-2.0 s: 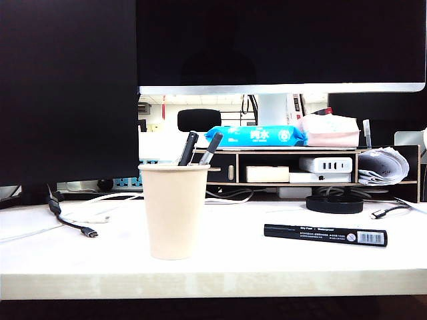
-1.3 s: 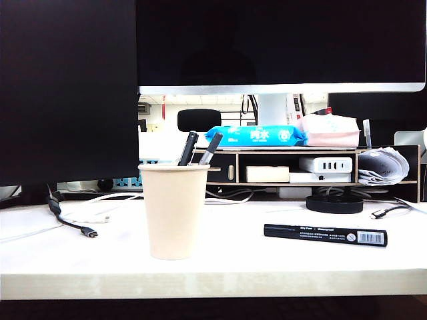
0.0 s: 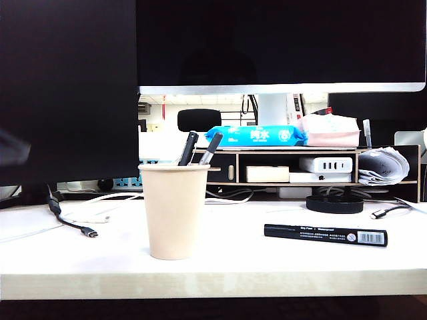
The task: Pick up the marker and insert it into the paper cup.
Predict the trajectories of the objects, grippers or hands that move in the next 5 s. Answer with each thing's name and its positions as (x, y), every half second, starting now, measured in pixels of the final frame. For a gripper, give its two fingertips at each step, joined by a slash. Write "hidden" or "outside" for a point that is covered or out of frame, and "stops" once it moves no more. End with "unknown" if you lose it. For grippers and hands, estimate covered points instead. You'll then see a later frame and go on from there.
robot's left gripper: (27, 157)/(27, 157) (25, 193)/(25, 193) (29, 184)/(29, 184) stops
robot's right gripper: outside outside outside (383, 45)/(384, 46) (295, 153)/(295, 153) (283, 179)/(289, 177) (269, 202)/(278, 198) (264, 222)/(273, 216) (266, 221)/(275, 214) (269, 233)/(278, 226) (269, 239)/(277, 232)

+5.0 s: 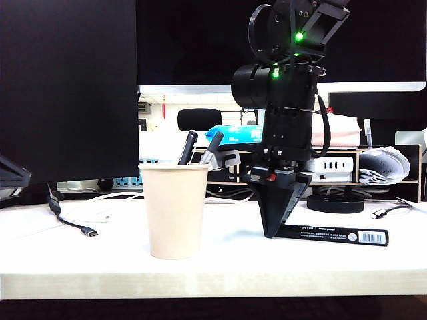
black marker: (326, 235) (328, 237) (330, 236) (332, 227) (307, 166) (251, 87) (188, 28) (160, 55) (162, 73) (181, 99) (185, 118)
paper cup: (174, 210) (178, 209) (181, 208) (185, 207) stops
robot's right gripper: (269, 239)/(277, 232) (272, 238)/(276, 234) (273, 237)/(277, 234) (278, 234)/(282, 231) (270, 160)/(275, 158) (214, 55)/(220, 59) outside/(173, 1) (140, 7)/(146, 16) (152, 21)/(159, 29) (171, 43)/(178, 49) (178, 63)/(185, 68)

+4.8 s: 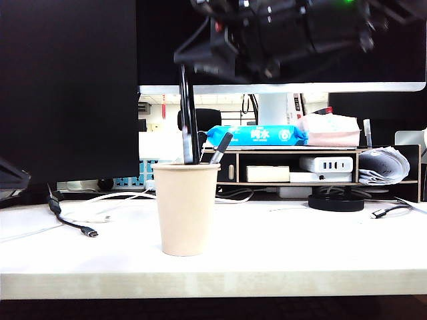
black marker: (188, 113) (180, 127) (172, 143) (179, 149) (179, 157) (173, 172) (169, 184) stops
robot's right gripper: (177, 58)/(184, 63) (176, 72)/(183, 76) (161, 90)/(168, 94) (172, 108)/(180, 112) (171, 98)/(179, 102) (168, 100)/(180, 105) (174, 74)/(181, 77) (216, 0)/(217, 1) outside outside outside

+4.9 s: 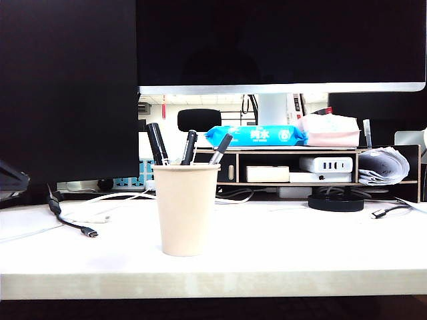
robot's left gripper: (27, 189)/(27, 189) (27, 189)/(27, 189) (27, 189)/(27, 189) (27, 189)/(27, 189) (27, 189)/(27, 189) (27, 189)/(27, 189) (27, 189)/(27, 189) (27, 189)/(27, 189) (27, 189)/(27, 189) (27, 186)/(27, 186) outside

